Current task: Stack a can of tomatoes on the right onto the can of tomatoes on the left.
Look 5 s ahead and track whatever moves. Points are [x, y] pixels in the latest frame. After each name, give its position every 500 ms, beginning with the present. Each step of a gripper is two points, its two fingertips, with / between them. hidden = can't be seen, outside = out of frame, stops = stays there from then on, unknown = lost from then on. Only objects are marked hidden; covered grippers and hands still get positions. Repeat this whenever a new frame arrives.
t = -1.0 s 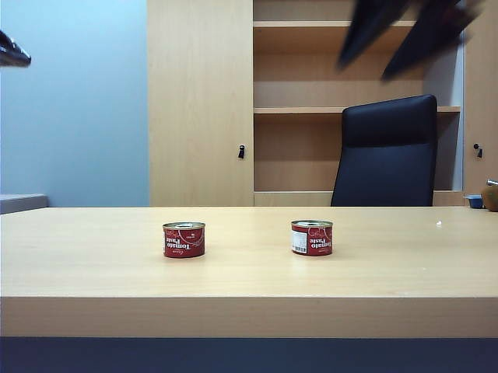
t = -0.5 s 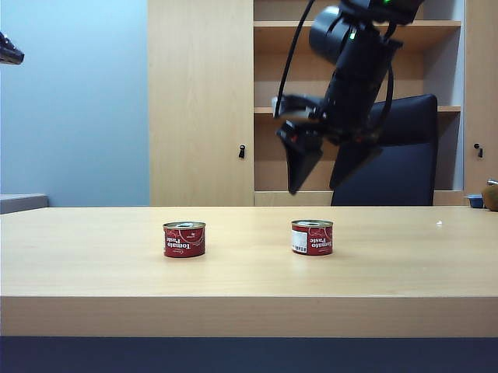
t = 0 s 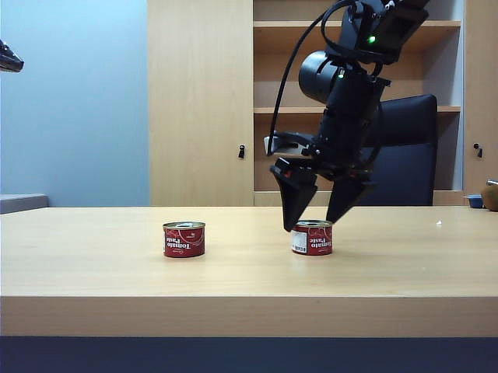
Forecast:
red tomato paste can: [312, 238] [314, 238] [253, 175] [180, 193] [186, 205] [184, 212] stops
robot's left gripper: [27, 71]/[27, 71] [27, 71]/[27, 71] [27, 71]/[27, 71] [27, 68]/[27, 68] [25, 69]/[25, 69] [25, 69]/[25, 69] [15, 56]/[15, 56] outside outside outside outside
robot's right gripper: [288, 233]/[329, 225] [301, 239]/[327, 235] [242, 173]/[268, 172] [165, 190]/[195, 188] [171, 208]/[202, 202] [163, 209]/[206, 200] [183, 60]/[186, 61] outside outside [328, 36]/[330, 38] [317, 187]/[320, 188]

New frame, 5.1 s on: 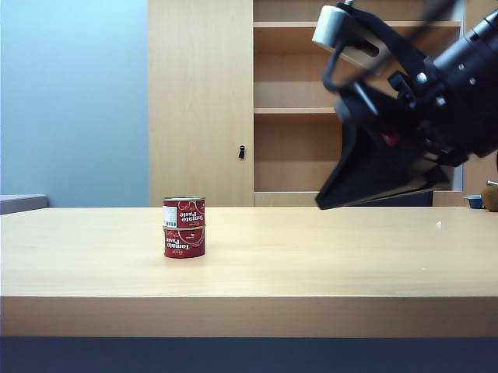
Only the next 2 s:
robot's right gripper: [319, 196]/[322, 196] [454, 30]/[457, 30] outside outside outside

